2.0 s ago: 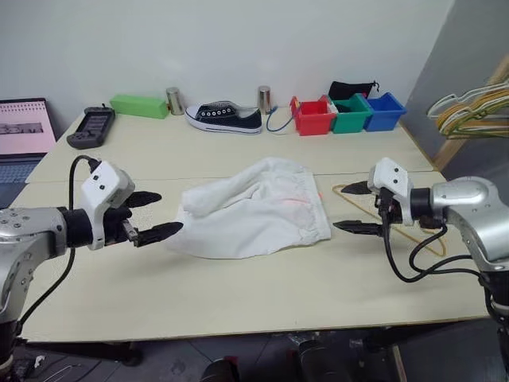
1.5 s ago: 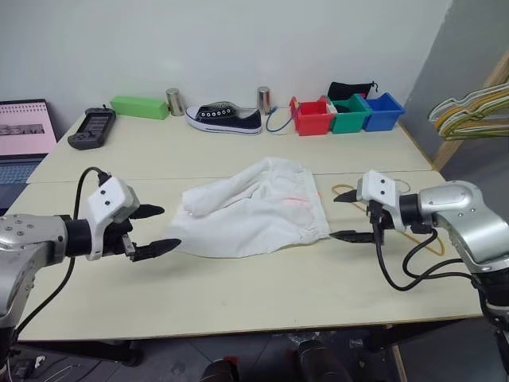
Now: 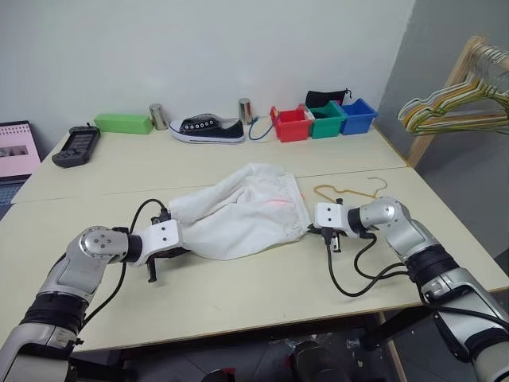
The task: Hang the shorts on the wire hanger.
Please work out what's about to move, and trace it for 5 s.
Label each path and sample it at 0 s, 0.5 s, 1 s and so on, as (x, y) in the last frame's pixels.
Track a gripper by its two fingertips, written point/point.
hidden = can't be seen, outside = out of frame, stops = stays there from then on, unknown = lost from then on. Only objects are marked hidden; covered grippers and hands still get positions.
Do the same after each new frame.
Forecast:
white shorts: (241, 214) (240, 223) (227, 200) (208, 103) (217, 198) (223, 231) (231, 243) (232, 248) (229, 250) (217, 256) (210, 259)
yellow wire hanger: (367, 211) (368, 210) (373, 208) (370, 208) (367, 210) (387, 216) (383, 216) (386, 216) (378, 212) (363, 208) (354, 206)
left gripper: (188, 247)/(191, 250) (188, 253)/(190, 256) (172, 180)/(174, 182) (142, 65)/(145, 69) (158, 244)/(160, 248) (158, 278)/(161, 282) (163, 286)/(165, 290) (169, 273)/(162, 301) (259, 201)/(270, 233) (293, 186)/(308, 217) (295, 193)/(311, 224)
right gripper: (307, 228)/(306, 231) (311, 227)/(311, 230) (312, 179)/(312, 183) (305, 66)/(303, 70) (291, 204)/(290, 207) (298, 261)/(297, 266) (313, 294)/(313, 301) (313, 264)/(320, 292) (364, 203)/(352, 226) (388, 200)/(375, 213) (385, 217)/(382, 221)

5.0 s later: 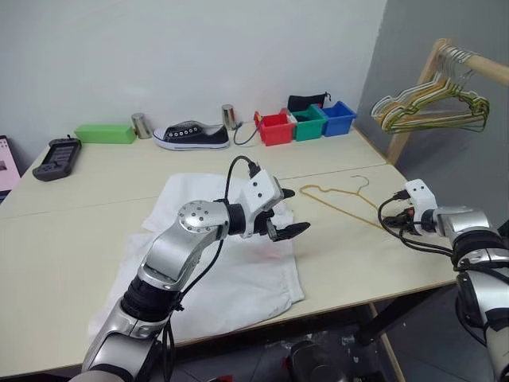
yellow wire hanger: (354, 206) (331, 188) (302, 166) (266, 162) (268, 158) (268, 162) (269, 166) (278, 169) (288, 171) (291, 168) (289, 165)
left gripper: (295, 193)/(311, 224) (263, 163)/(279, 192) (227, 127)/(245, 151) (227, 158)/(236, 182) (231, 182)/(235, 200) (231, 189)/(233, 198) (230, 189)/(231, 193) (239, 178)/(240, 181) (249, 167)/(250, 171) (254, 163)/(254, 167) (256, 152)/(258, 169)
right gripper: (385, 217)/(382, 221) (368, 195)/(368, 198) (348, 164)/(349, 168) (316, 147)/(317, 150) (316, 143)/(317, 146) (316, 149)/(317, 155) (316, 155)/(317, 166) (323, 160)/(323, 178) (332, 161)/(327, 180) (334, 166)/(332, 173) (335, 169)/(335, 172)

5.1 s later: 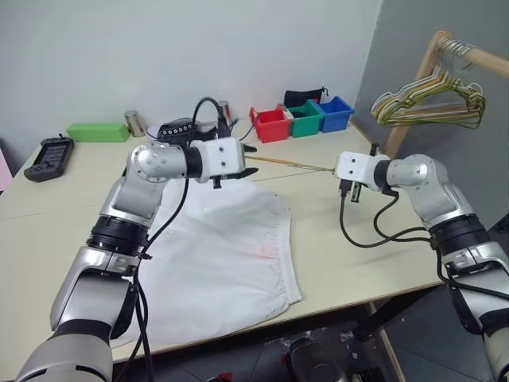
white shorts: (207, 259) (208, 259) (211, 257) (216, 254) (223, 252) (231, 250) (233, 249) (235, 247) (238, 244) stops
yellow wire hanger: (289, 164) (328, 187) (364, 228) (372, 260) (373, 265) (374, 269) (358, 267) (341, 262) (335, 240) (337, 236) (338, 244)
left gripper: (257, 150)/(258, 169) (244, 154)/(256, 190) (233, 214)/(252, 247) (237, 236)/(257, 270) (236, 233)/(257, 267) (236, 230)/(256, 263) (235, 227)/(256, 260) (234, 227)/(254, 258) (234, 225)/(255, 257) (237, 225)/(257, 258) (234, 247)/(247, 284)
right gripper: (336, 169)/(335, 173) (360, 213)/(360, 216) (384, 282)/(385, 286) (387, 322)/(388, 327) (383, 328)/(385, 333) (380, 334)/(382, 339) (371, 335)/(372, 340) (355, 330)/(356, 333) (342, 299)/(343, 301) (343, 294)/(345, 296) (346, 301)/(348, 304)

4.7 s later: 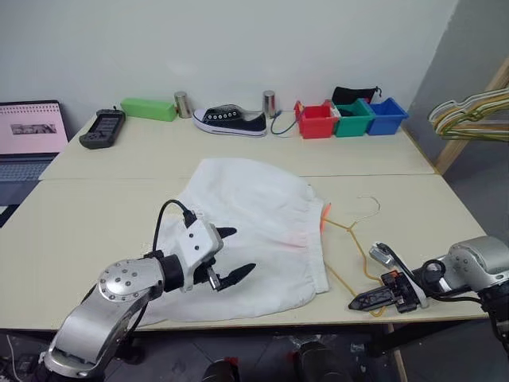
white shorts: (239, 243) (239, 243) (236, 243) (228, 240) (218, 237) (209, 237) (203, 238) (202, 238) (203, 249) (204, 247) (206, 245)
yellow wire hanger: (338, 247) (337, 243) (335, 214) (314, 183) (285, 166) (273, 161) (269, 164) (267, 165) (256, 177) (247, 173) (239, 169)
left gripper: (237, 230)/(256, 264) (232, 258)/(242, 297) (228, 254)/(237, 293) (212, 176)/(226, 218) (228, 129)/(229, 173) (241, 138)/(235, 173) (233, 150)/(232, 164) (231, 154)/(231, 159) (216, 171)/(216, 175) (207, 177)/(206, 181) (197, 182)/(196, 187)
right gripper: (348, 305)/(350, 308) (345, 298)/(347, 301) (341, 266)/(342, 269) (332, 229)/(333, 232) (317, 201)/(317, 204) (314, 187)/(314, 190) (312, 184)/(312, 187) (306, 175)/(303, 188) (327, 154)/(313, 189) (303, 179)/(295, 201) (279, 205)/(278, 213)

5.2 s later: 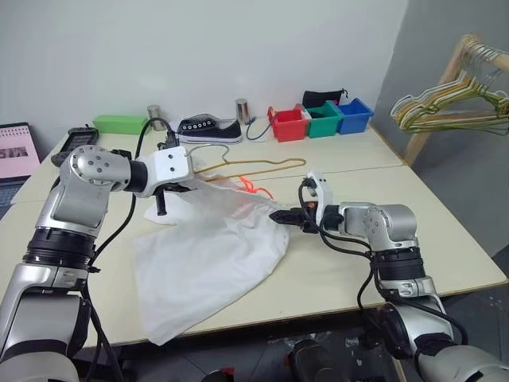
white shorts: (207, 244) (212, 246) (220, 250) (224, 248) (261, 231) (272, 216) (275, 214) stops
yellow wire hanger: (235, 168) (236, 181) (231, 196) (231, 199) (235, 189) (245, 178) (252, 181) (259, 189) (261, 191) (262, 185) (266, 180)
left gripper: (193, 185)/(192, 189) (195, 197)/(195, 200) (192, 208)/(192, 212) (188, 211)/(188, 214) (208, 199)/(208, 203) (220, 193)/(220, 197) (222, 195)/(222, 199) (222, 200)/(222, 204) (221, 201)/(221, 205) (221, 196)/(221, 200) (235, 170)/(237, 194)
right gripper: (270, 215)/(271, 218) (284, 211)/(285, 214) (293, 204)/(295, 207) (294, 199)/(296, 202) (265, 184)/(265, 188) (279, 173)/(275, 196) (296, 172)/(290, 204) (316, 177)/(313, 208) (313, 186)/(313, 197) (312, 188)/(312, 192) (316, 189)/(316, 193)

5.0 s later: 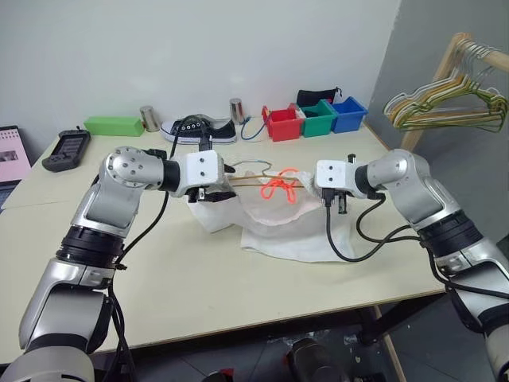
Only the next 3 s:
white shorts: (277, 213) (274, 215) (317, 209) (411, 199) (443, 192) (449, 191) (446, 199)
yellow wire hanger: (266, 180) (281, 185) (360, 188) (467, 169) (493, 156) (498, 154) (500, 157)
left gripper: (235, 170)/(237, 194) (204, 135)/(220, 170) (284, 167)/(301, 202) (352, 152)/(373, 189) (380, 130)/(404, 170) (381, 125)/(406, 166) (370, 132)/(393, 172)
right gripper: (316, 189)/(316, 193) (327, 215)/(326, 219) (368, 242)/(368, 246) (444, 211)/(443, 215) (468, 194)/(467, 198) (471, 186)/(463, 192) (492, 167)/(455, 175)

